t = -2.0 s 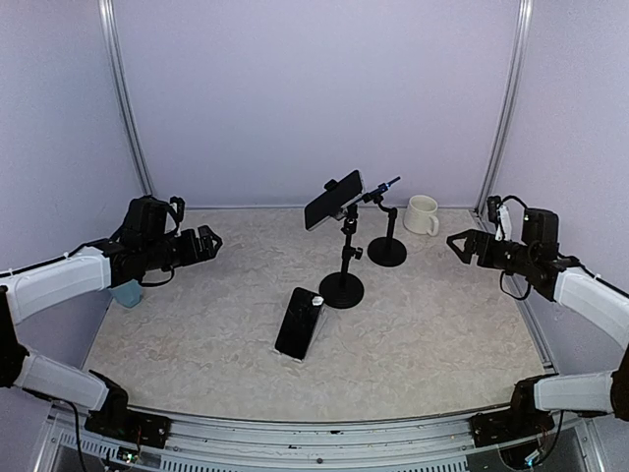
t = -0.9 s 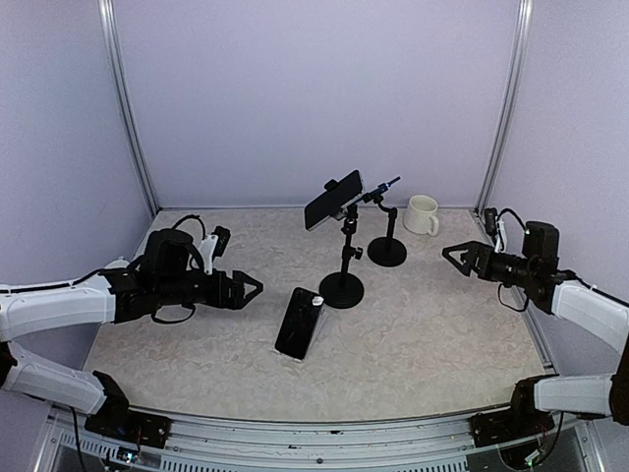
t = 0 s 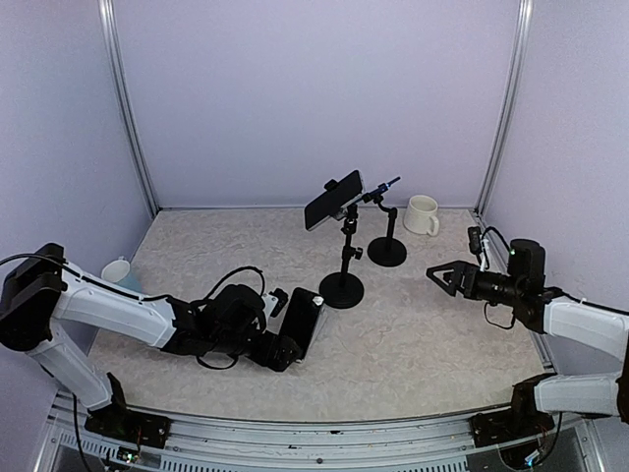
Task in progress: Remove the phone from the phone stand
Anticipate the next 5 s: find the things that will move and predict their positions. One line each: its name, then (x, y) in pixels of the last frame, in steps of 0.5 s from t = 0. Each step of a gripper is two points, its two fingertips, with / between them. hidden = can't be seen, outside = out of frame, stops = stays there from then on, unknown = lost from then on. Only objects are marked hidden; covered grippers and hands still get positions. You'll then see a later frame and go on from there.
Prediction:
black phone: (299, 324) (300, 326) (302, 326) (302, 326) (302, 326) (302, 324) (299, 305) (234, 278) (187, 297) (192, 304) (191, 311)
robot's left gripper: (269, 338)/(300, 354) (279, 346)/(307, 361) (276, 332)/(314, 343) (281, 329)/(322, 337) (285, 329)/(325, 337) (287, 328)/(318, 335) (282, 306)/(313, 311) (221, 286)/(250, 284) (174, 304)/(202, 301) (178, 308)/(205, 308) (176, 314)/(207, 315)

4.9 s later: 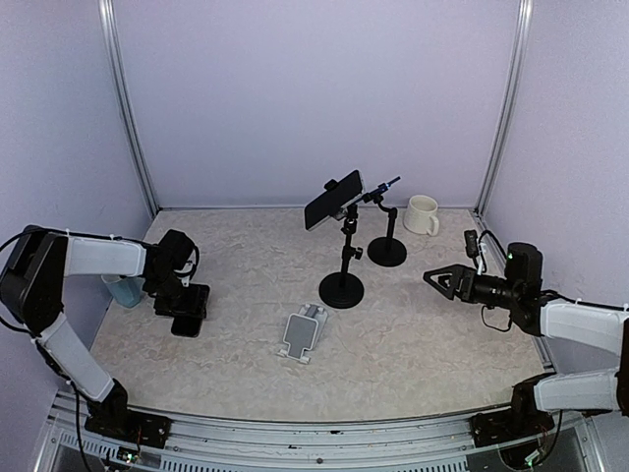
grey folding phone stand: (303, 332) (303, 332) (303, 332) (303, 332) (303, 332) (300, 331) (269, 291) (233, 261) (209, 252) (206, 254) (205, 255)
robot's left gripper: (177, 314)/(204, 315) (182, 297)/(216, 299) (217, 286)/(254, 287) (262, 317)/(300, 324) (287, 327)/(325, 336) (288, 327)/(315, 334) (255, 287)/(282, 289) (206, 252)/(229, 249) (206, 243)/(227, 243) (196, 252)/(217, 251) (192, 254)/(222, 253)
robot's right gripper: (424, 276)/(438, 280) (424, 276)/(438, 280) (425, 275)/(440, 279) (427, 274)/(441, 278) (427, 274)/(441, 278) (428, 274)/(442, 278) (428, 276)/(443, 280) (426, 275)/(441, 274) (418, 278)/(432, 269) (412, 281)/(424, 265) (400, 269)/(413, 252)

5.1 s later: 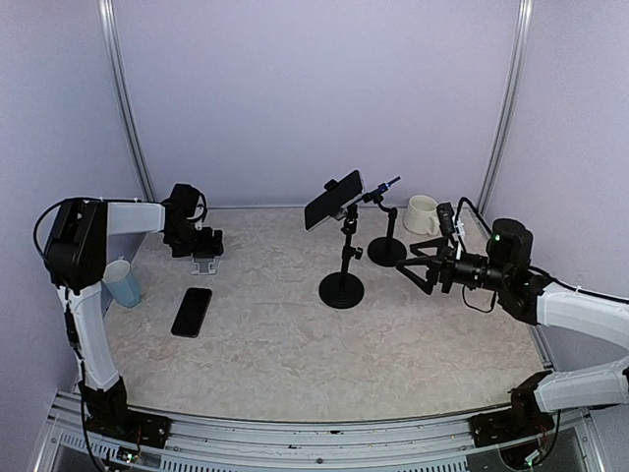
black phone with silver edge: (334, 201) (334, 201) (334, 201) (333, 200) (334, 201) (336, 201) (337, 206) (341, 224) (338, 247) (337, 253) (337, 255)
tall black telescopic phone stand: (343, 254) (343, 254) (343, 254) (342, 254) (343, 254) (344, 254) (345, 260) (349, 280) (347, 297) (345, 302) (345, 303)
robot's left gripper: (192, 253)/(222, 251) (195, 220)/(227, 217) (221, 222)/(251, 223) (224, 210)/(253, 212) (224, 208)/(252, 210) (224, 208)/(253, 211) (233, 210)/(261, 217) (254, 221)/(280, 237) (296, 262)/(323, 288) (313, 259)/(346, 285) (320, 269)/(347, 293)
robot's right gripper: (397, 265)/(410, 248) (366, 244)/(383, 229) (347, 248)/(366, 232) (335, 242)/(353, 225) (338, 233)/(351, 220) (340, 229)/(347, 220) (341, 233)/(347, 224) (347, 253)/(348, 243) (346, 275)/(343, 261) (344, 283)/(340, 268) (344, 285)/(340, 270)

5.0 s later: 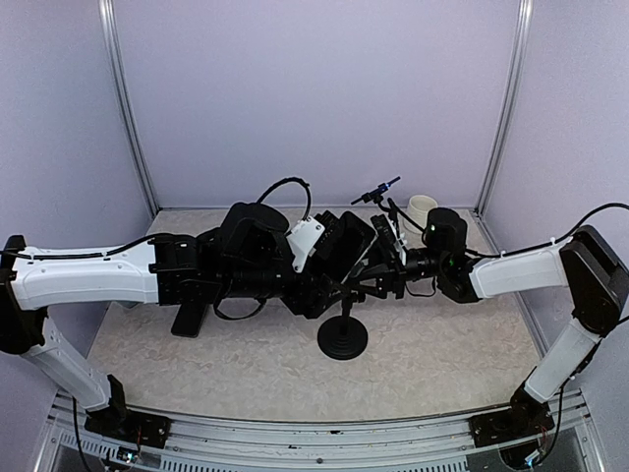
black phone with silver edge: (337, 255) (333, 253) (329, 250) (334, 252) (345, 255) (347, 255) (348, 256) (350, 256) (354, 257) (383, 263) (282, 205)
robot's left gripper: (320, 270)/(346, 292) (316, 268)/(344, 288) (312, 266)/(342, 283) (316, 268)/(346, 286) (328, 270)/(359, 289) (329, 270)/(361, 289) (328, 269)/(360, 288) (329, 270)/(360, 286) (337, 274)/(363, 290) (369, 283)/(393, 305) (294, 231)/(323, 236)
robot's right gripper: (344, 284)/(340, 270) (347, 264)/(345, 241) (370, 259)/(374, 246) (376, 250)/(382, 252) (374, 265)/(378, 265) (365, 265)/(367, 265) (367, 266)/(368, 266) (369, 267)/(371, 266) (370, 267)/(372, 266) (370, 264)/(372, 264) (371, 262)/(374, 261)

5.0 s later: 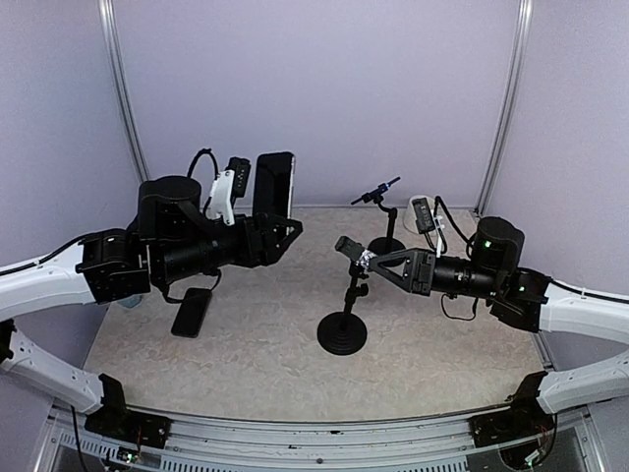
black phone with silver edge: (272, 199) (245, 284) (255, 309) (263, 318) (263, 324) stops
tall black telescopic phone stand: (347, 300) (347, 300) (347, 300) (347, 300) (347, 299) (347, 298) (345, 295) (340, 284) (312, 254) (287, 238) (277, 230)
robot's left gripper: (273, 229)/(302, 229) (234, 306)/(264, 303) (241, 328)/(271, 327) (249, 332)/(279, 332) (248, 336)/(278, 337) (244, 333)/(283, 333) (249, 310)/(290, 309) (230, 289)/(269, 284) (208, 270)/(244, 261) (200, 268)/(236, 259) (196, 266)/(232, 257)
robot's right gripper: (371, 262)/(374, 261) (371, 261)/(374, 261) (372, 261)/(374, 261) (371, 261)/(374, 261) (369, 260)/(372, 260) (369, 259)/(372, 259) (364, 255)/(367, 254) (350, 243)/(354, 243) (314, 214)/(319, 214) (281, 196)/(286, 197) (273, 188)/(277, 189)

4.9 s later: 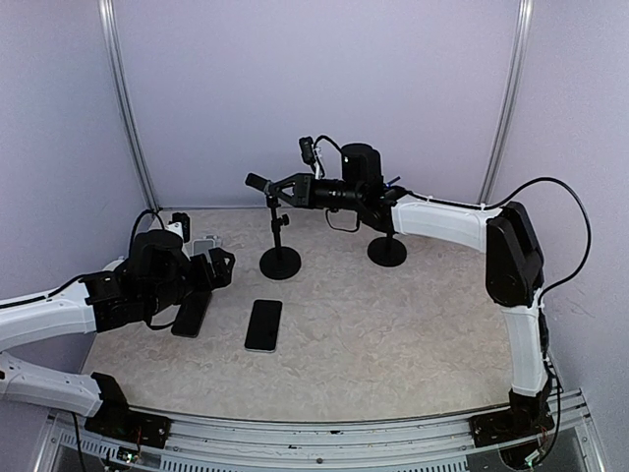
blue phone: (375, 191) (375, 191) hidden hidden (375, 191) (375, 191) (375, 191) (374, 195) (373, 206) (363, 224) (351, 240)
short black curved-arm phone stand: (387, 231) (387, 231) (387, 231) (387, 231) (387, 231) (387, 231) (388, 231) (390, 230) (391, 240) (379, 254) (360, 267)
robot's left gripper: (196, 266)/(233, 257) (194, 265)/(230, 256) (195, 265)/(231, 257) (195, 261)/(231, 252) (195, 261)/(231, 251) (193, 259)/(230, 249) (193, 259)/(229, 249) (191, 258)/(227, 247) (194, 259)/(230, 250) (208, 254)/(244, 251) (240, 260)/(277, 266)
robot's right gripper: (273, 189)/(277, 190) (270, 182)/(282, 185) (284, 180)/(303, 184) (337, 167)/(359, 173) (374, 178)/(399, 193) (373, 180)/(396, 197) (376, 182)/(390, 195) (383, 187)/(386, 190) (385, 198)/(389, 200) (379, 214)/(382, 215) (366, 227)/(368, 228)

